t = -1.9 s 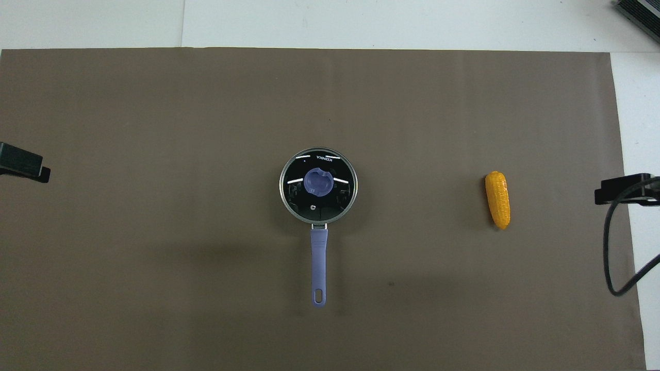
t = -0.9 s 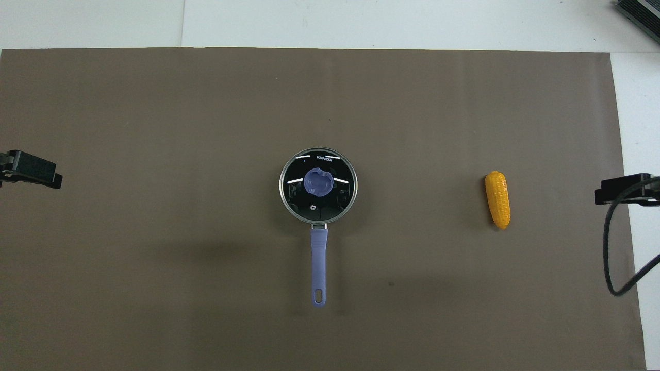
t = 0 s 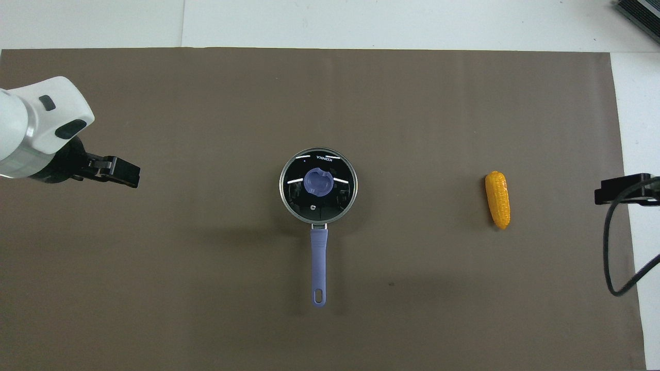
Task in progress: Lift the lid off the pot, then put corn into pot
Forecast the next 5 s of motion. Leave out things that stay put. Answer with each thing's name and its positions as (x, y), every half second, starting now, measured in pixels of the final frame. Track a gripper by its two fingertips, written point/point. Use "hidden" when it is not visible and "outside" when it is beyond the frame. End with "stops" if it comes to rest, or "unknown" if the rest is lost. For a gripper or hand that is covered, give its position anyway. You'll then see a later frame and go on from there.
glass lid with blue knob: (319, 185) (319, 185) (319, 185) (319, 185) (319, 185) (319, 185) (319, 185) (321, 184) (314, 176) (279, 161) (220, 159)
robot's left gripper: (134, 180)/(83, 173) (191, 175)/(142, 170) (255, 175)/(209, 174) (301, 179)/(259, 181) (331, 175)/(289, 180) (342, 180)/(302, 186) (339, 181)/(304, 186) (335, 181)/(307, 185) (330, 173)/(302, 177) (297, 157)/(267, 161) (224, 154)/(194, 155)
robot's right gripper: outside/(600, 197) outside/(600, 197) outside/(600, 197) outside/(600, 197) outside/(600, 197) outside/(600, 197) outside/(600, 197) outside/(600, 197) (655, 195)/(594, 190) (565, 165)/(521, 163) (529, 177)/(491, 179)

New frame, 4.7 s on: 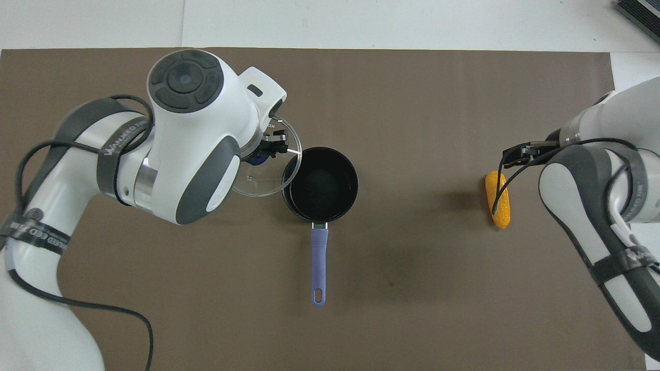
glass lid with blue knob: (261, 155) (198, 162) (163, 181) (148, 212) (139, 237) (138, 247) stops
yellow corn cob: (498, 200) (498, 200) (498, 200) (498, 200) (505, 188) (496, 173) (446, 168) (368, 175) (324, 181) (318, 184) (321, 188)
robot's left gripper: (272, 151)/(241, 154) (204, 158)/(174, 159) (168, 178)/(137, 178) (155, 212)/(126, 212) (144, 240)/(117, 239) (146, 247)/(109, 246) (140, 224)/(100, 222) (119, 190)/(74, 190) (77, 153)/(26, 153) (43, 150)/outside (41, 156)/outside
robot's right gripper: (549, 165)/(508, 164) (522, 181)/(486, 184) (511, 187)/(477, 191) (510, 193)/(480, 198) (505, 187)/(492, 189) (512, 163)/(496, 166) (449, 166)/(431, 167) (367, 179)/(350, 177) (333, 165)/(317, 164) (327, 172)/(312, 171) (329, 180)/(315, 181)

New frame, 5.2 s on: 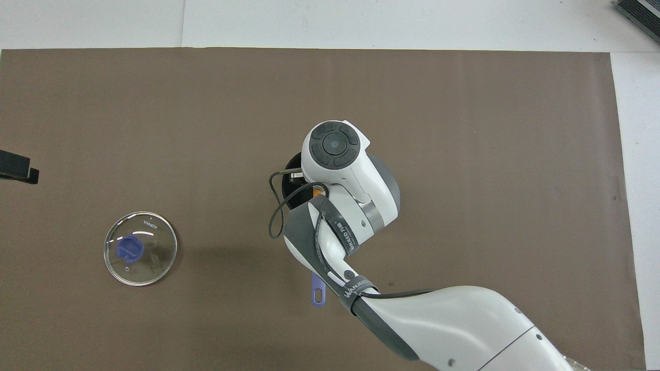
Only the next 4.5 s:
robot's left gripper: (30, 174)/outside (53, 184)/outside (54, 183)/outside (51, 177)/outside stops
robot's right gripper: (328, 180)/(314, 181) (333, 182)/(310, 184) (349, 176)/(310, 177) (446, 147)/(399, 148) (531, 146)/(477, 141) (616, 159)/(555, 151) outside/(611, 170) outside/(606, 171) outside/(610, 172) outside/(613, 172)

